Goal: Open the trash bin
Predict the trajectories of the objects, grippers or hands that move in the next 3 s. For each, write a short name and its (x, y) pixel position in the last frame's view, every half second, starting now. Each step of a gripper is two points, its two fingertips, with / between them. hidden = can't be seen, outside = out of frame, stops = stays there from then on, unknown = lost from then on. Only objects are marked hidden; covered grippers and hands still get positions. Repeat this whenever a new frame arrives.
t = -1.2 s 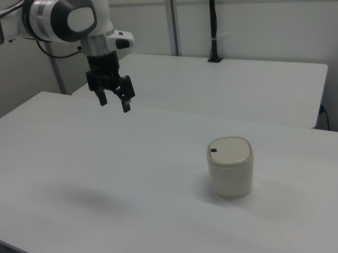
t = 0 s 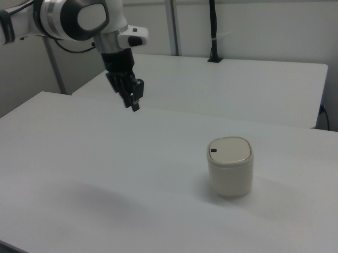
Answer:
gripper: (137, 111)/(129, 108) (184, 116)/(184, 116) (227, 139)/(227, 139) (227, 153)/(227, 153) (227, 146)/(227, 146) (165, 121)/(163, 120) (126, 110)/(105, 106)

